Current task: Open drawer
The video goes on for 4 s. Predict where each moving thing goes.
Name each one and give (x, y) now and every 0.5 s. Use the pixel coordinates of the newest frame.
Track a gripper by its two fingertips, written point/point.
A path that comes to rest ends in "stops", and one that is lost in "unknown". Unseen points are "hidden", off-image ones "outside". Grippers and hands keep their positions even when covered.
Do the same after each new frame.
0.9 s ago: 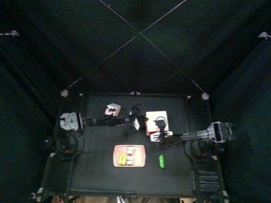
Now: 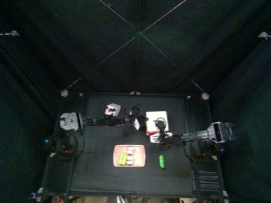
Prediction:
wooden drawer with red front: (157, 127) (156, 130) (156, 132) (156, 135) (156, 137) (156, 139) stops
left gripper: (148, 120)/(148, 118) (148, 120)/(148, 118) (148, 120)/(148, 118) (148, 120)/(148, 118) (148, 120)/(148, 118) (148, 120)/(148, 119) (146, 123)/(146, 121) (143, 127)/(143, 125) (140, 129)/(140, 127)
right gripper: (157, 136)/(159, 136) (157, 138)/(159, 138) (156, 141)/(158, 141) (156, 143)/(158, 143) (156, 145)/(158, 145) (156, 147)/(158, 147) stops

